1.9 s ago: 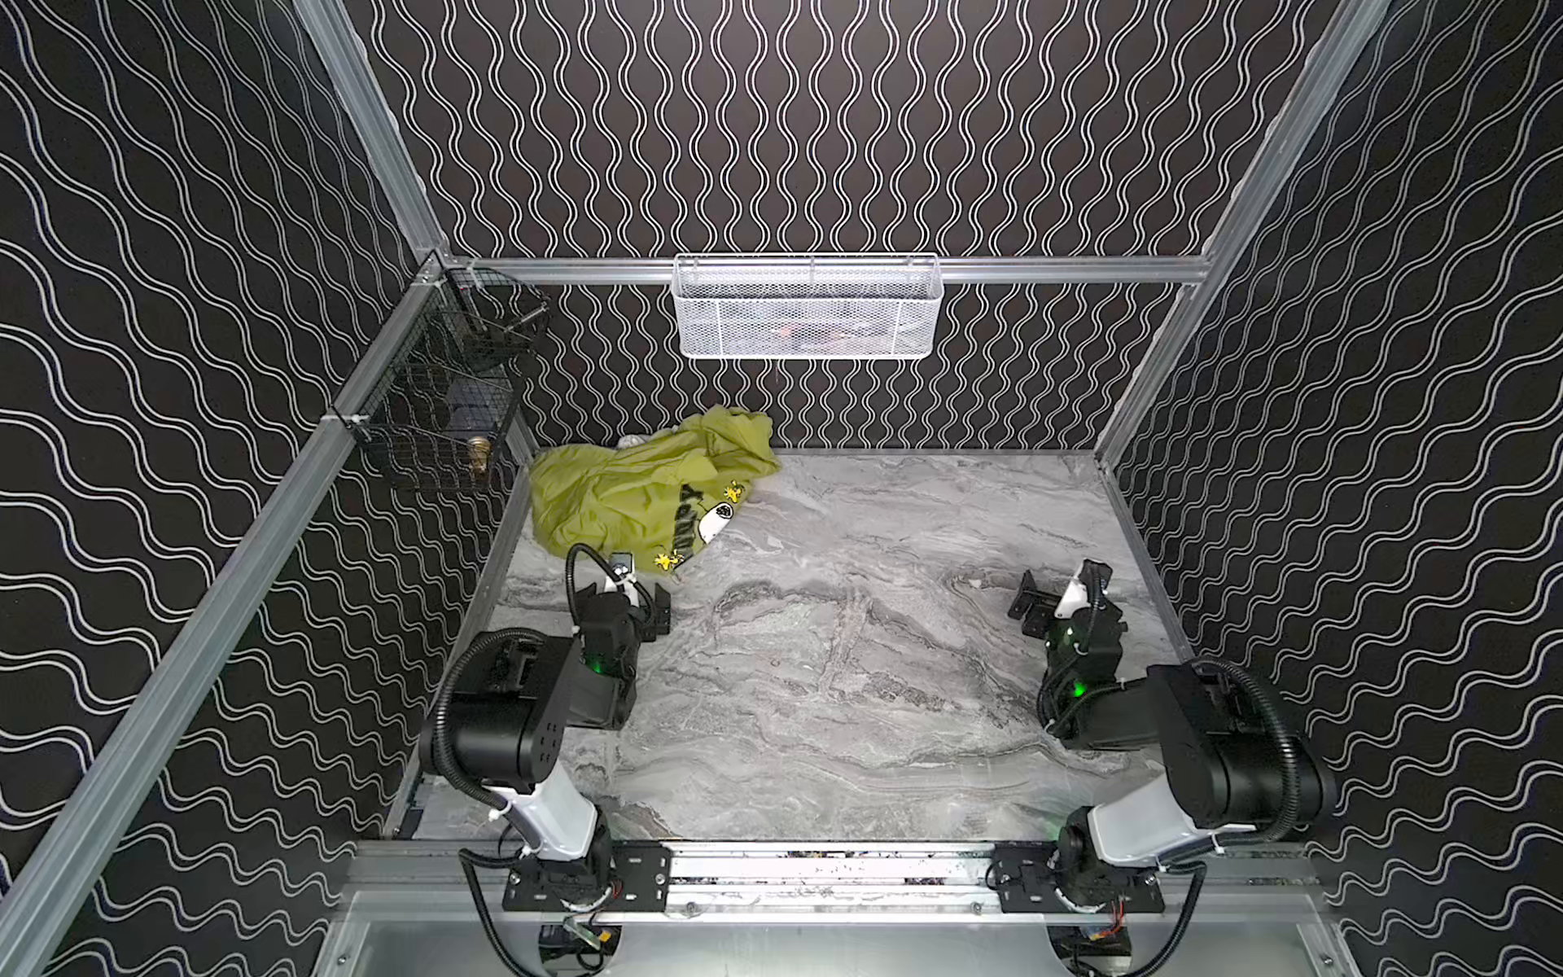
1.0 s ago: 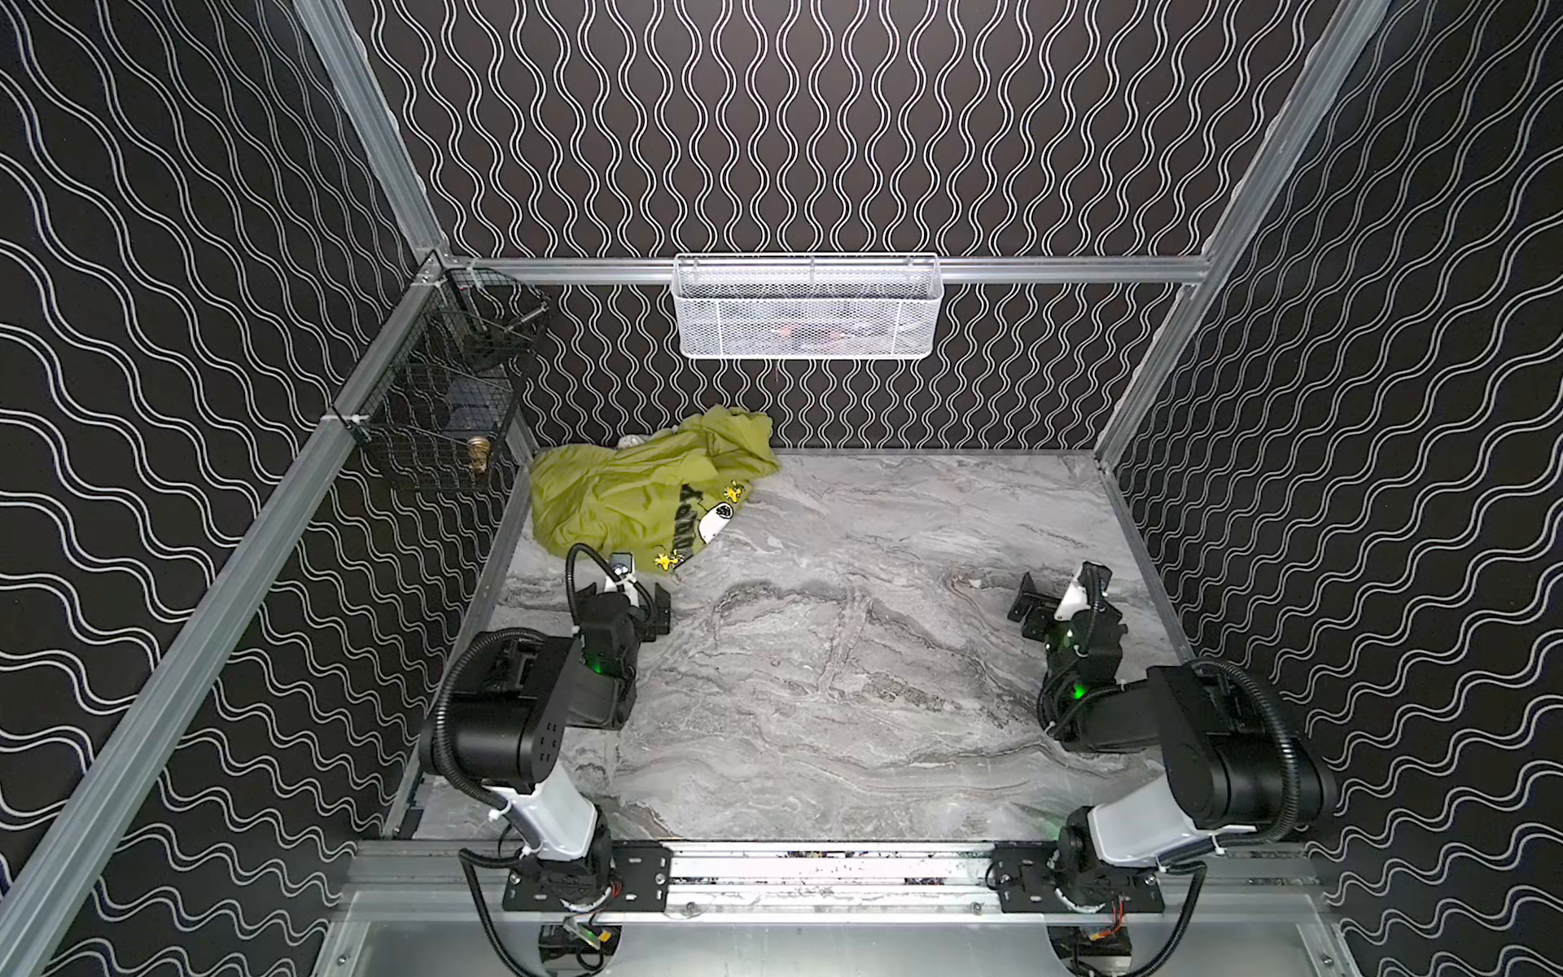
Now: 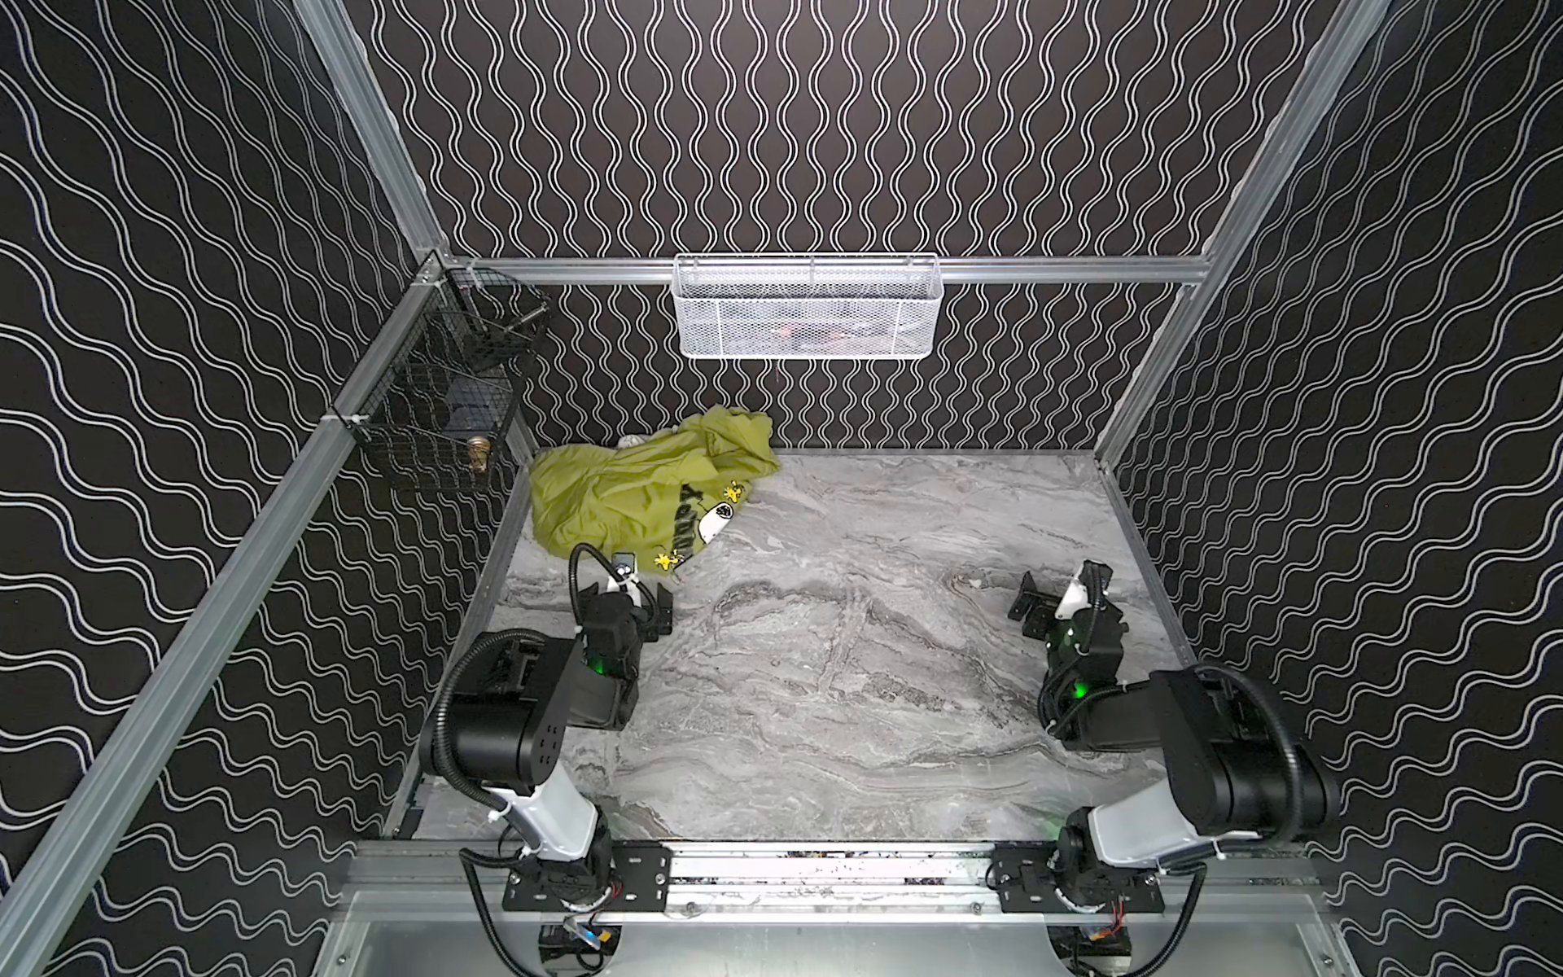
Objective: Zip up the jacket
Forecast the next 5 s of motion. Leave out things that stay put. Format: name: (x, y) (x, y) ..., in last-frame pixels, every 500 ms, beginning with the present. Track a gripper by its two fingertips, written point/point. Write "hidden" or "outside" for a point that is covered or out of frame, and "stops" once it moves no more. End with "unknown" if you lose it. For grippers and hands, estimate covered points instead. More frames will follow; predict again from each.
olive green jacket with printed white lining: (650, 491) (650, 491) (650, 491) (650, 491) (650, 491) (653, 493) (675, 522) (706, 561) (754, 612) (777, 628) (789, 637)
robot's left gripper: (600, 586)/(657, 586) (575, 547)/(637, 540) (565, 502)/(632, 490) (623, 547)/(663, 534) (629, 535)/(656, 518) (647, 509)/(648, 508) (695, 507)/(695, 507) (742, 543)/(742, 543) (791, 564)/(796, 566) (732, 566)/(769, 570) (684, 641)/(733, 630)
robot's right gripper: (1029, 576)/(1090, 590) (1056, 543)/(1120, 564) (1073, 544)/(1130, 578) (1012, 561)/(1047, 582) (957, 584)/(994, 602) (959, 590)/(978, 599) (956, 584)/(983, 598) (944, 594)/(973, 608) (934, 584)/(965, 597) (924, 594)/(956, 607) (842, 656)/(876, 656)

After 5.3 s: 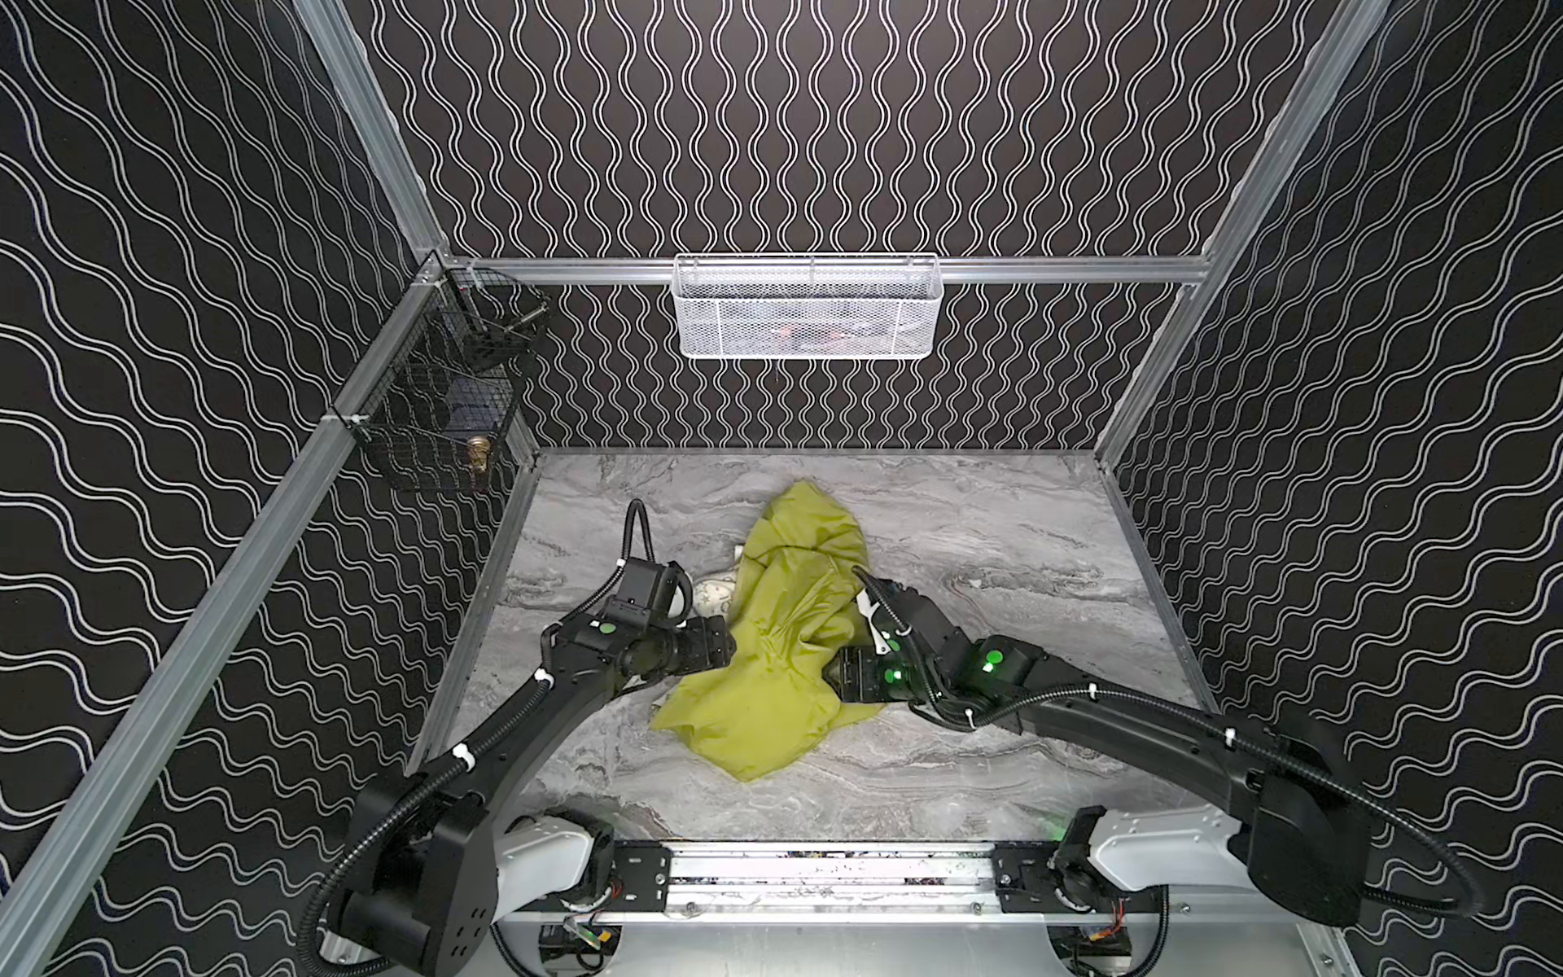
olive green jacket with printed white lining: (789, 637) (789, 637) (790, 631) (805, 606) (847, 581) (862, 577) (864, 587) (867, 608) (846, 584) (829, 565) (820, 555)
robot's left gripper: (689, 657)/(734, 646) (676, 686)/(724, 671) (679, 715)/(726, 699) (695, 642)/(745, 633) (756, 610)/(804, 626) (807, 586)/(857, 615) (849, 570)/(849, 570) (849, 495)/(850, 495) (827, 443)/(829, 443) (808, 436)/(809, 437) (776, 414)/(778, 414)
robot's right gripper: (825, 673)/(863, 670) (805, 735)/(850, 728) (792, 708)/(792, 708) (827, 596)/(828, 596) (872, 516)/(873, 516) (867, 500)/(868, 500) (882, 505)/(886, 506) (881, 574)/(923, 584) (881, 660)/(919, 669) (854, 670)/(880, 676) (894, 585)/(895, 585)

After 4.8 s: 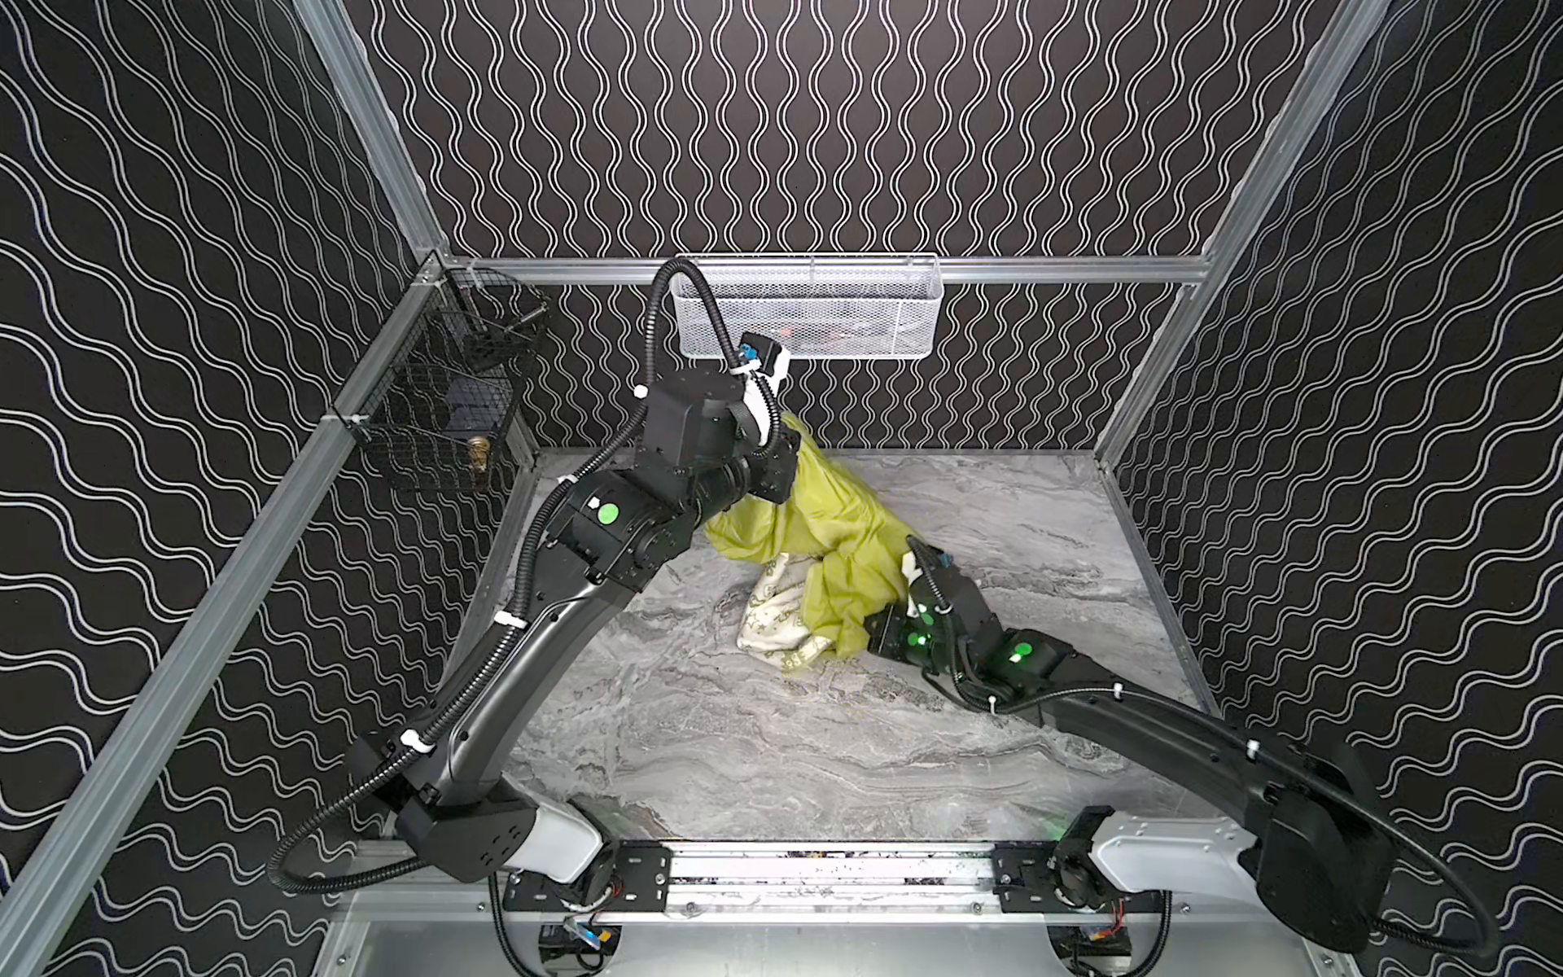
olive green jacket with printed white lining: (813, 552) (831, 561) (848, 569) (862, 577) (859, 582) (857, 587) stops
robot's left gripper: (786, 427)/(788, 428) (766, 392)/(767, 392) (737, 382)/(738, 383) (724, 409)/(726, 410) (693, 464)/(695, 465) (681, 490)/(682, 490) (659, 514)/(688, 501) (645, 554)/(675, 537) (694, 663)/(720, 643) (740, 677)/(763, 660) (758, 646)/(761, 644)
robot's right gripper: (867, 621)/(868, 621) (932, 529)/(933, 529) (965, 473)/(965, 473) (980, 471)/(981, 471) (940, 489)/(941, 489) (910, 472)/(910, 472) (938, 464)/(965, 486) (973, 500)/(1005, 519) (903, 642)/(932, 650) (909, 652)/(947, 662) (941, 669)/(949, 671)

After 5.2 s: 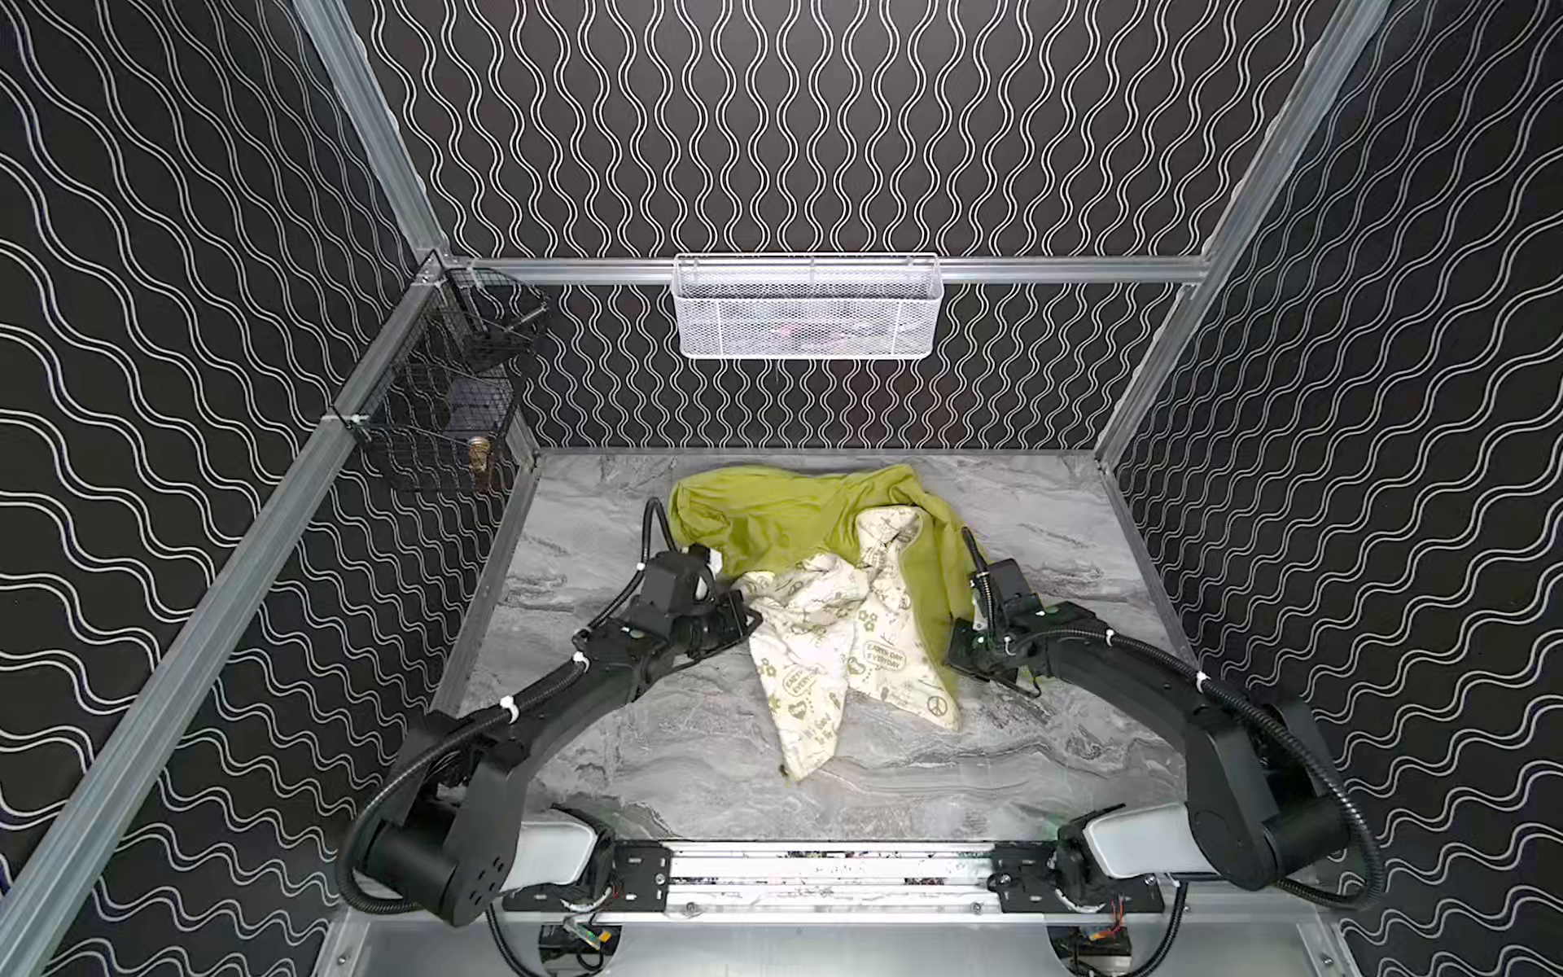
olive green jacket with printed white lining: (850, 596) (827, 600) (816, 601) (811, 602) (810, 607) (803, 615) (794, 623) stops
robot's left gripper: (760, 618)/(760, 618) (720, 582)/(720, 581) (698, 589)/(698, 589) (672, 582)/(673, 582) (649, 561)/(650, 561) (646, 568)/(647, 568) (602, 570)/(629, 559) (749, 616)/(777, 604) (786, 615)/(805, 597) (804, 586)/(819, 570) (791, 579)/(805, 562)
robot's right gripper: (951, 661)/(951, 662) (923, 663)/(960, 677) (891, 702)/(913, 709) (932, 652)/(933, 652) (1017, 585)/(1018, 585) (998, 603)/(998, 604) (947, 685)/(948, 685) stops

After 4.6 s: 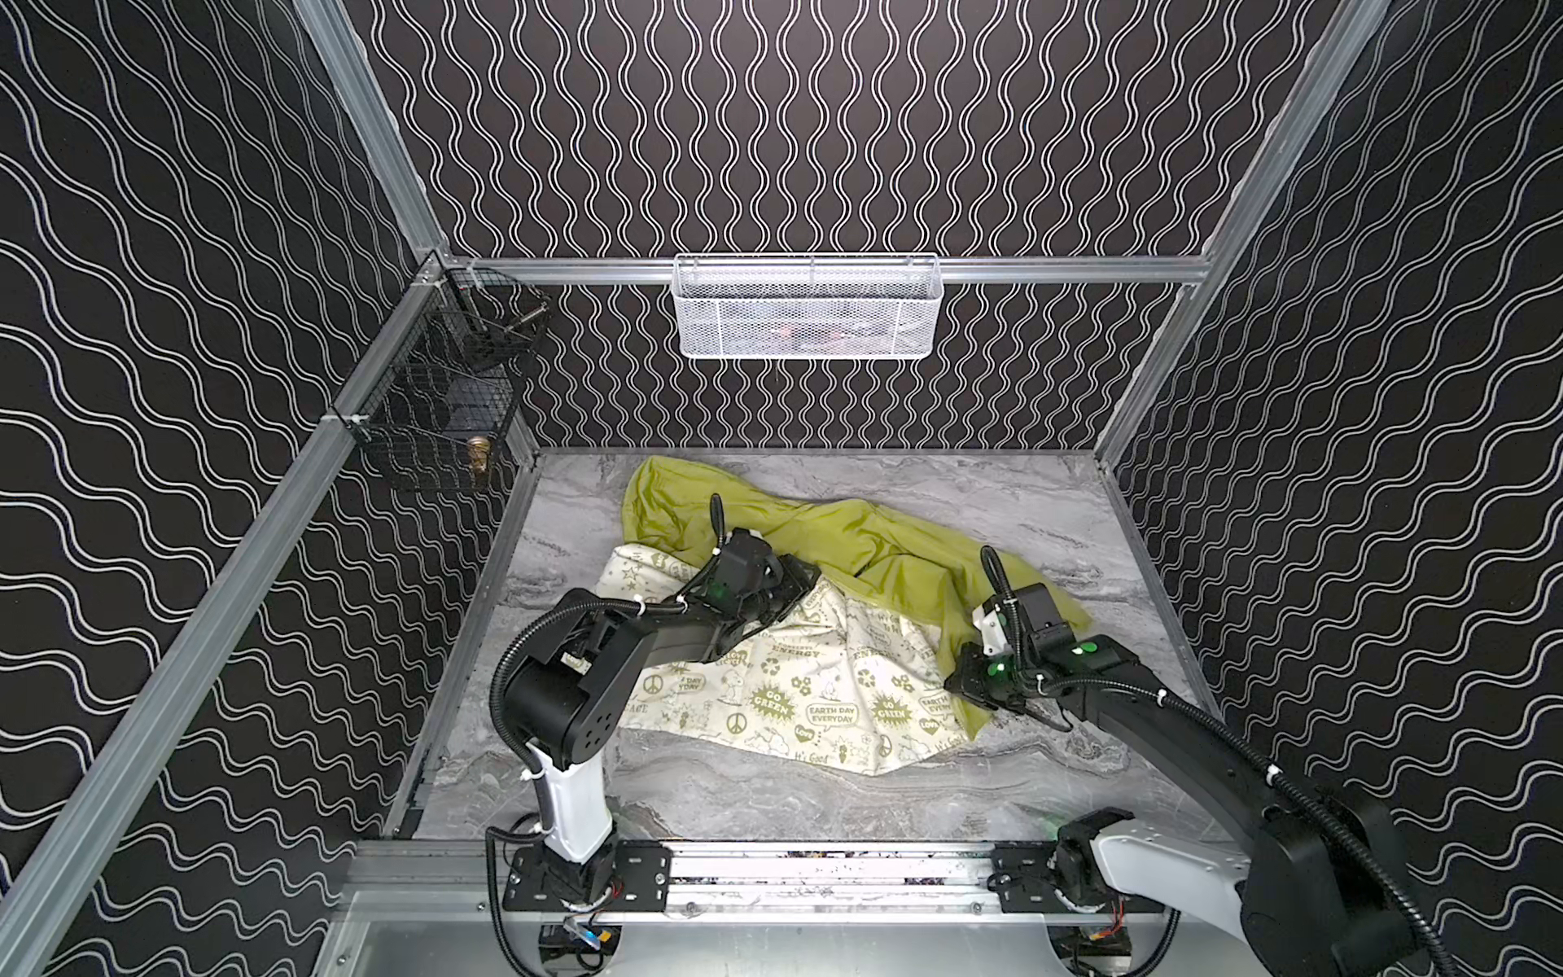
robot's left gripper: (802, 586)/(817, 569) (794, 567)/(806, 552) (807, 539)/(808, 538) (833, 483)/(834, 483) (827, 459)/(828, 459) (825, 463)/(825, 462) (809, 461)/(827, 443) (755, 501)/(780, 486) (620, 576)/(649, 555) (588, 643)/(613, 614) (618, 641)/(619, 641)
robot's right gripper: (946, 685)/(946, 686) (946, 689)/(947, 689) (946, 685)/(947, 685) (942, 654)/(943, 655) (911, 684)/(911, 684) (864, 711)/(875, 714) (861, 675)/(886, 680) (884, 603)/(916, 607) (826, 587)/(858, 591) (788, 634)/(822, 635) (774, 640)/(807, 640)

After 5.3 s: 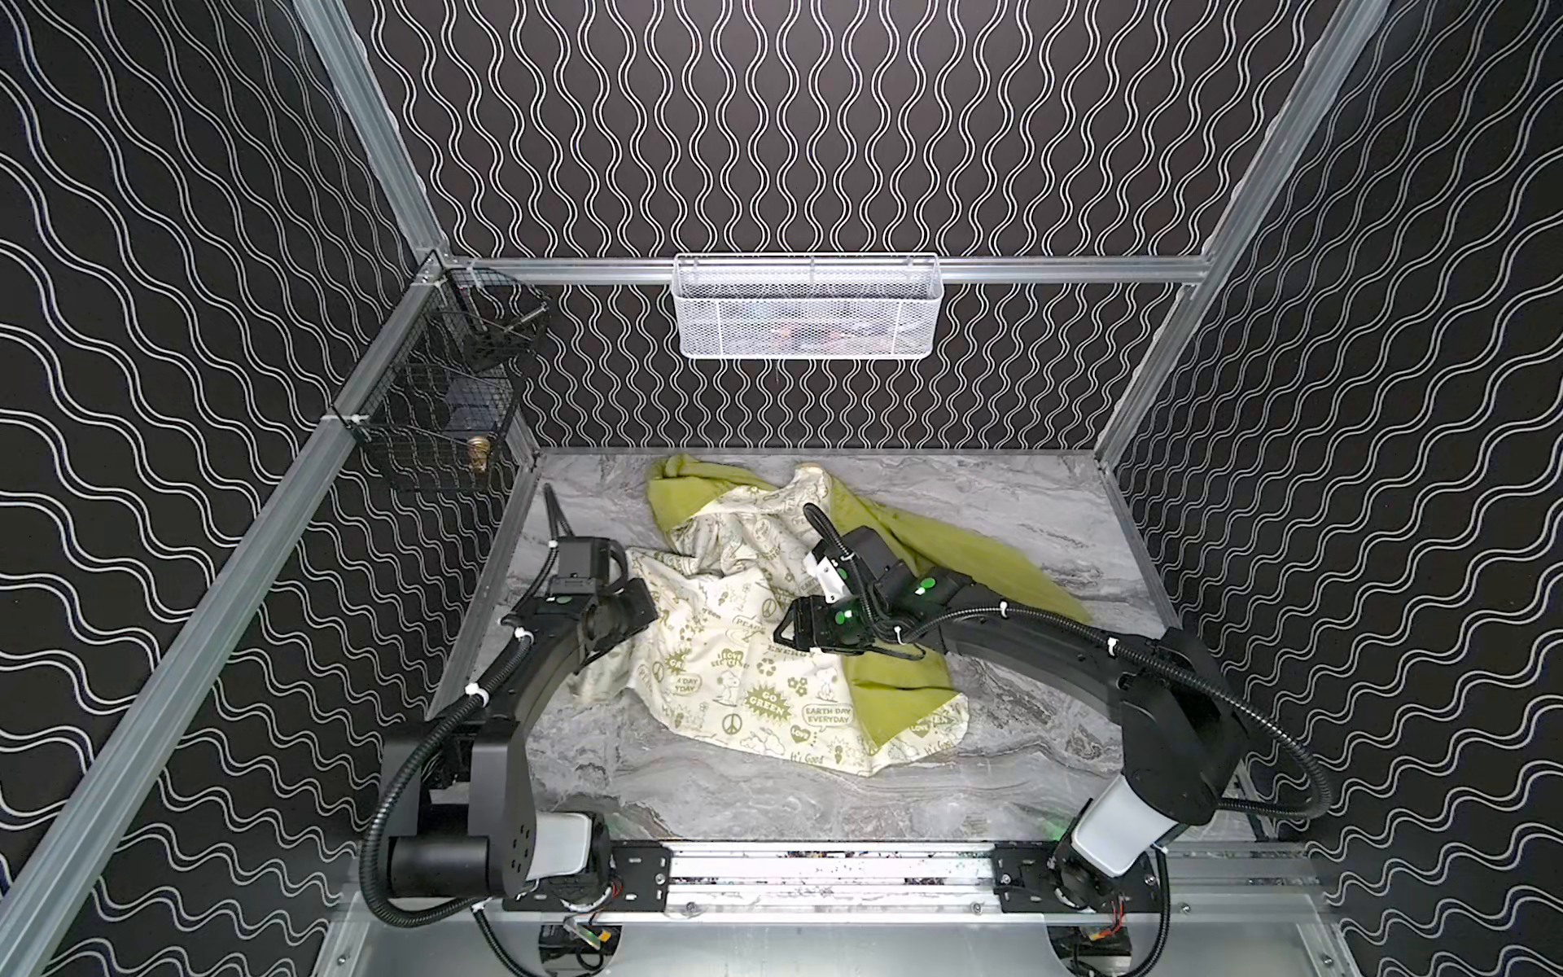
olive green jacket with printed white lining: (801, 618) (837, 610) stops
robot's left gripper: (647, 612)/(647, 612) (766, 586)/(767, 586) (855, 639)/(855, 639) (828, 580)/(858, 582) (661, 589)/(684, 573) (662, 613)/(679, 594) (663, 618)/(679, 599) (664, 617)/(680, 598) (663, 607)/(678, 587) stops
robot's right gripper: (776, 638)/(808, 639) (831, 604)/(861, 611) (893, 601)/(924, 613) (884, 596)/(916, 604) (750, 653)/(783, 648) (755, 675)/(778, 671) (765, 662)/(789, 660) (783, 662)/(790, 661) (781, 652)/(787, 652) (767, 664)/(783, 662) (776, 639)/(798, 639)

